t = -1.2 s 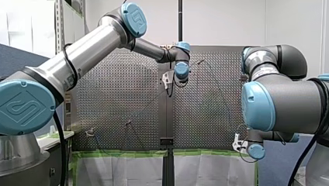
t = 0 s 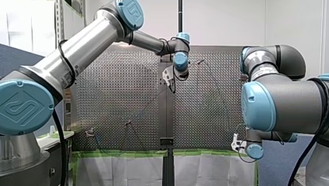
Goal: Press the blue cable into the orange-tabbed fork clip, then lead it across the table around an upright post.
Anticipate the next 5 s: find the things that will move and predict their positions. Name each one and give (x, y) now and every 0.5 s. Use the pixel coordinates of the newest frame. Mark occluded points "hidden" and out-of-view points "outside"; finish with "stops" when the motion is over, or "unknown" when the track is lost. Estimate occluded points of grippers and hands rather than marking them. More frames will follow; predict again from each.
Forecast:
robot's left gripper: (184, 74) (187, 70) (197, 60) (199, 58) (195, 59) (193, 59) (193, 59) (193, 59) (190, 55) (187, 43) (183, 32)

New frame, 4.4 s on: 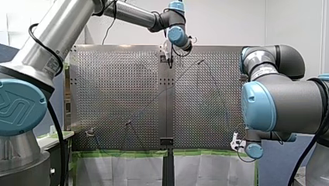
robot's left gripper: (189, 45) (184, 34) (177, 23) (175, 29) (170, 40) (158, 52) (155, 61) (151, 72) (142, 87) (134, 96) (125, 102)

